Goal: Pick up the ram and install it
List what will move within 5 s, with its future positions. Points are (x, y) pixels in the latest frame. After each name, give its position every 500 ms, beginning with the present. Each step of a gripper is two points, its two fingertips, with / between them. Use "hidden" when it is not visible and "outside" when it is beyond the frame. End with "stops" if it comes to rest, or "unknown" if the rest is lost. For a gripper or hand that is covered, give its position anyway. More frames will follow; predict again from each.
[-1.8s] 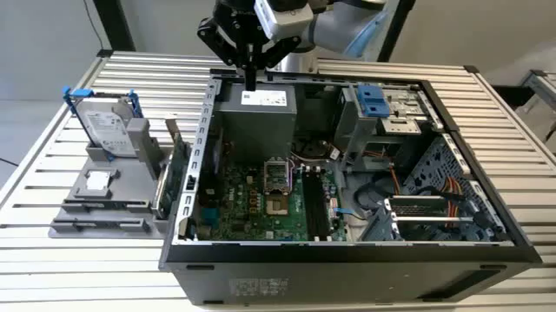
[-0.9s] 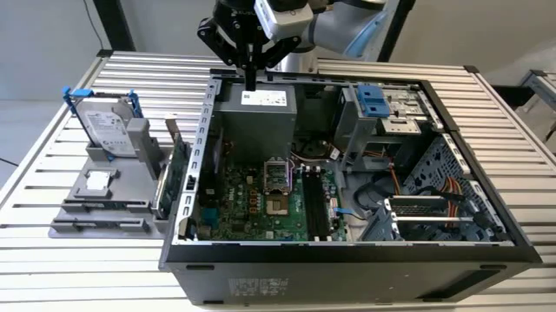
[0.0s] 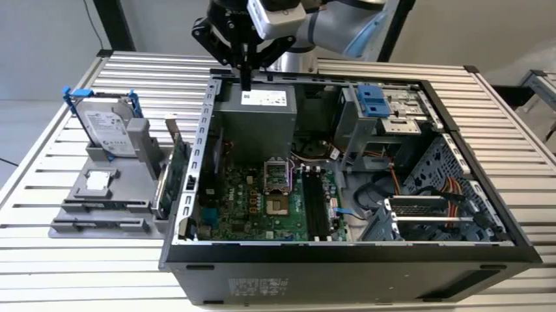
gripper: (247, 86)/(247, 86) (243, 86)/(243, 86) (239, 86)/(239, 86) (235, 86)/(235, 86) (232, 86)/(232, 86) (229, 86)/(229, 86) (226, 86)/(226, 86) (223, 86)/(223, 86) (219, 86)/(219, 86) (216, 85)/(216, 85) (213, 85)/(213, 85)

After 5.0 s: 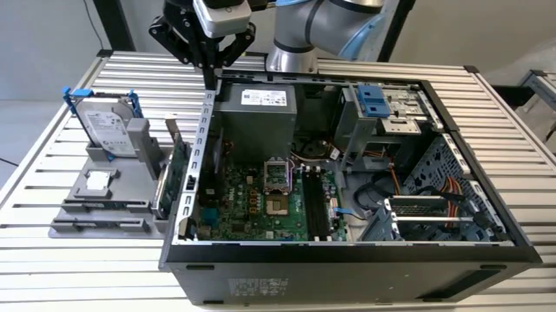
gripper: (213, 85)/(213, 85) (209, 85)/(209, 85) (206, 85)/(206, 85) (202, 85)/(202, 85) (199, 85)/(199, 85) (196, 85)/(196, 85) (192, 85)/(192, 85) (189, 85)/(189, 85) (185, 84)/(185, 84) (182, 84)/(182, 84) (178, 84)/(178, 84)

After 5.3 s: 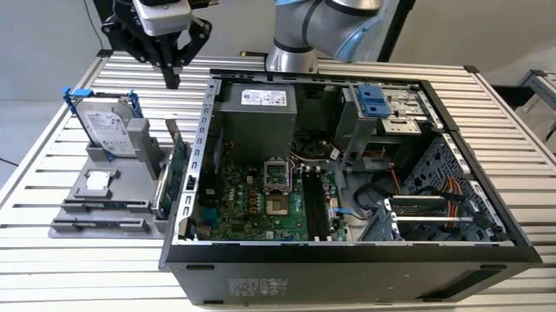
gripper: (175, 84)/(175, 84) (171, 84)/(171, 84) (167, 84)/(167, 84) (163, 84)/(163, 84) (159, 84)/(159, 84) (154, 84)/(154, 84) (149, 83)/(149, 83) (143, 83)/(143, 83) (137, 83)/(137, 83) (132, 83)/(132, 83) (126, 83)/(126, 83)

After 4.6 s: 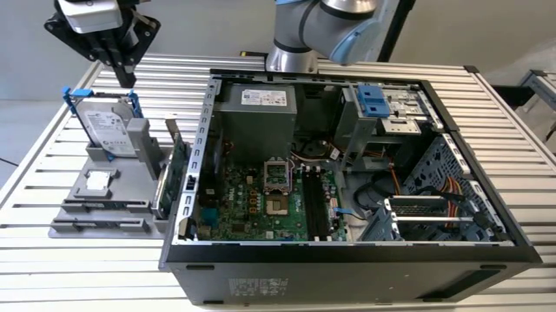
gripper: (130, 83)/(130, 83) (125, 83)/(125, 83) (120, 82)/(120, 82) (115, 82)/(115, 82) (110, 82)/(110, 82) (105, 82)/(105, 82) (100, 82)/(100, 82) (95, 82)/(95, 82) (90, 82)/(90, 82) (84, 81)/(84, 81) (78, 81)/(78, 81)

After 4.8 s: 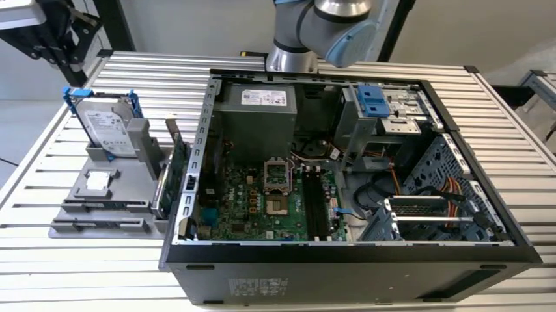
gripper: (80, 81)/(80, 81) (74, 81)/(74, 81) (72, 81)/(72, 81) (71, 81)/(71, 81) (71, 82)/(71, 82) (70, 83)/(70, 83) (69, 85)/(69, 85) (68, 86)/(68, 86) (67, 88)/(67, 88) (65, 90)/(65, 90) (64, 92)/(64, 92)

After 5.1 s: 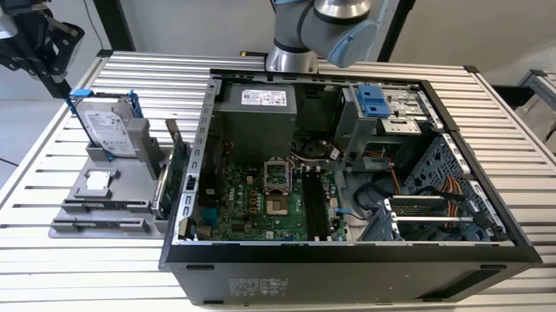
gripper: (64, 92)/(64, 92) (62, 94)/(62, 94) (61, 96)/(61, 96) (59, 98)/(59, 98) (58, 101)/(58, 101) (56, 103)/(56, 103) (55, 105)/(55, 105) (53, 108)/(53, 108) (51, 110)/(51, 110) (49, 113)/(49, 113) (47, 116)/(47, 116)

